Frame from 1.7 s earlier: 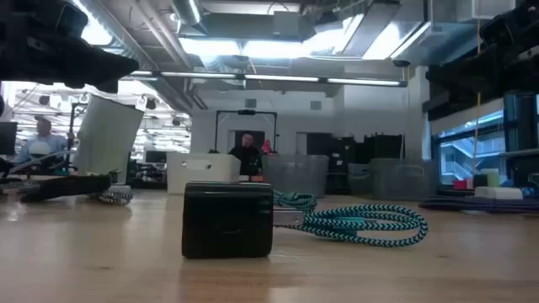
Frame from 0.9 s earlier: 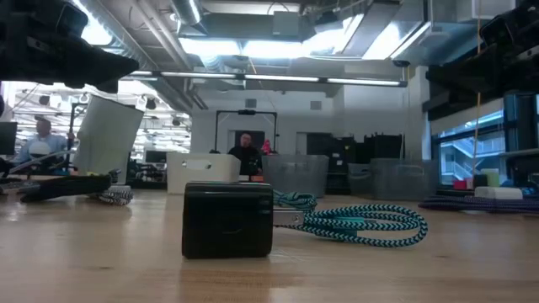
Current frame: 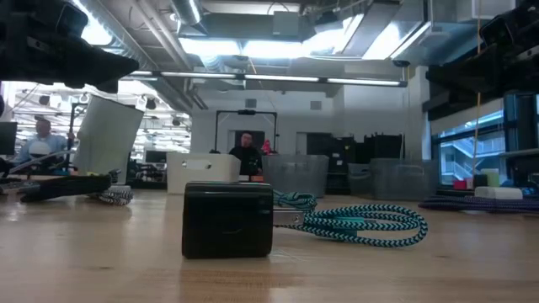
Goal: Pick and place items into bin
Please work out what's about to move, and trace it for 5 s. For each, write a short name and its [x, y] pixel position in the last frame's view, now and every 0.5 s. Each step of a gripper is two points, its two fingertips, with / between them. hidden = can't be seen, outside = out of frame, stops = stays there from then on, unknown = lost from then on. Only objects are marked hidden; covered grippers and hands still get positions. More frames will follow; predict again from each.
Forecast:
black coiled cable: [64, 187] [64, 187] [64, 187] [64, 187] [64, 187] [64, 187] [64, 187] [64, 187] [64, 187] [66, 175] [72, 146]
robot's left gripper: [138, 67]/[136, 66] [138, 67]/[136, 66] [138, 67]/[136, 66] [138, 67]/[136, 66] [147, 46]/[147, 44] [174, 24]/[174, 24] [169, 79]/[169, 79] [130, 118]/[133, 118] [93, 146]/[98, 149] [68, 177]/[69, 184] [52, 196]/[52, 197]

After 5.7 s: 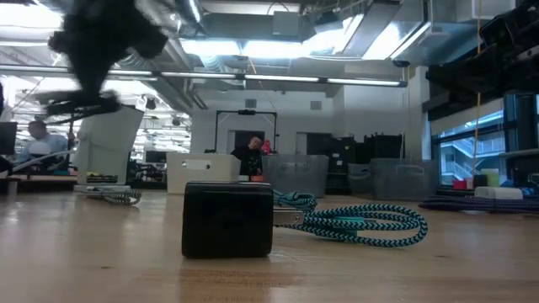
black coiled cable: [80, 104] [195, 99] [207, 147] [204, 165] hidden hidden hidden hidden hidden hidden hidden
robot's left gripper: [95, 103]/[96, 103] [201, 99]/[201, 99] [211, 148]/[211, 148] [212, 161]/[214, 161] [211, 161]/[216, 160] [211, 120]/[219, 118] [219, 58]/[227, 54] [231, 49]/[239, 44] [247, 70]/[255, 66] [270, 105]/[277, 102] [270, 107]/[276, 104]
robot's right gripper: [427, 76]/[426, 77] [427, 75]/[426, 76] [427, 75]/[426, 76] [427, 75]/[426, 76] [427, 75]/[426, 76] [427, 75]/[426, 76] [427, 75]/[426, 76] [427, 75]/[426, 76] [427, 65]/[426, 66] [420, 30]/[419, 30] [392, 50]/[392, 51]

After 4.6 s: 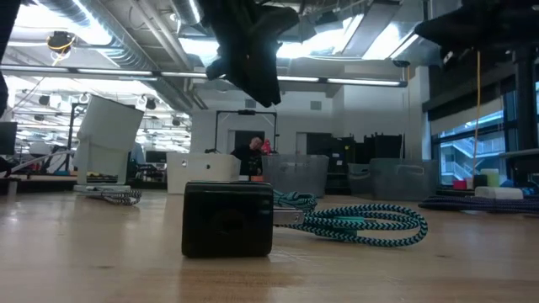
robot's left gripper: [269, 107]/[277, 104] [270, 107]/[276, 105] [288, 97]/[294, 93] [333, 50]/[340, 40] [342, 30]/[352, 15] [369, 90]/[381, 77] [377, 117]/[391, 106] [389, 120]/[404, 107] [469, 124]/[490, 108] [477, 142]/[501, 128] [442, 167]/[464, 155]
robot's right gripper: [413, 32]/[413, 32] [398, 64]/[398, 64] [467, 96]/[467, 97] outside outside outside outside outside outside outside outside

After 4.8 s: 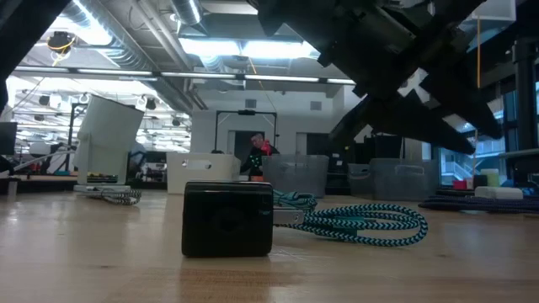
green and white Acer box: hidden hidden hidden [531, 222] [531, 222] [531, 222] [508, 221] [491, 220] [490, 220] [492, 220] [495, 220]
robot's left gripper: [472, 152]/[496, 138] [434, 158]/[455, 146] [406, 141]/[424, 130] [393, 136]/[409, 126] [420, 131]/[440, 119] [459, 135]/[481, 121] [458, 136]/[480, 121] [438, 156]/[460, 142] [395, 178]/[416, 169] [394, 210]/[417, 200] [414, 209]/[437, 196]
robot's right gripper: outside outside [534, 203]/[533, 203] outside outside outside outside outside outside outside outside

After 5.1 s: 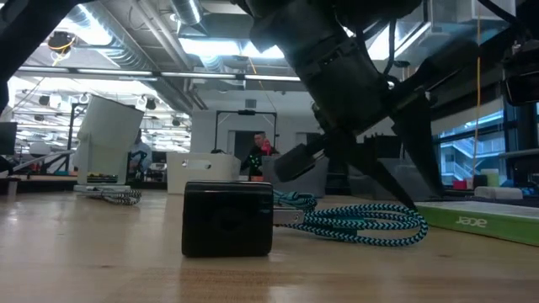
robot's left gripper: [414, 209]/[436, 197] [412, 222]/[434, 211] [401, 227]/[423, 216] [408, 217]/[430, 206] [424, 207]/[446, 194] [414, 212]/[437, 200] [427, 222]/[450, 209] [418, 228]/[441, 217] [417, 227]/[426, 223] [416, 230]/[417, 230] [405, 234]/[406, 234]

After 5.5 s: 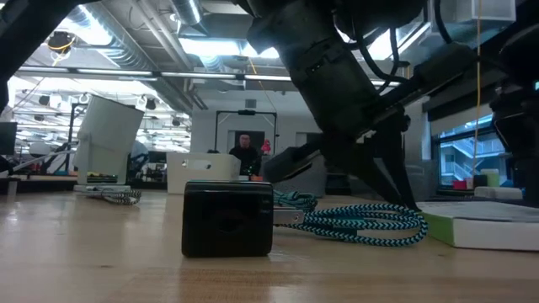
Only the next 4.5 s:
green and white Acer box: [482, 223] [488, 185] [497, 197] [458, 136] [418, 75] [379, 13] [386, 57] [386, 104] [379, 147] [380, 169]
robot's left gripper: [396, 239]/[396, 238] [405, 236]/[406, 236] [407, 229]/[408, 229] [398, 218]/[413, 212] [309, 101]/[318, 97] [236, 92]/[236, 92] [215, 92]/[215, 92] [218, 50]/[218, 50] stops
robot's right gripper: [513, 214]/[536, 245] [445, 153]/[456, 182] [471, 181]/[478, 196] [486, 180]/[490, 190] [454, 102]/[457, 110] [355, 15]/[357, 22] [368, 52]/[371, 54] [375, 113]/[378, 115] [371, 150]/[374, 151] [371, 156]/[379, 158]

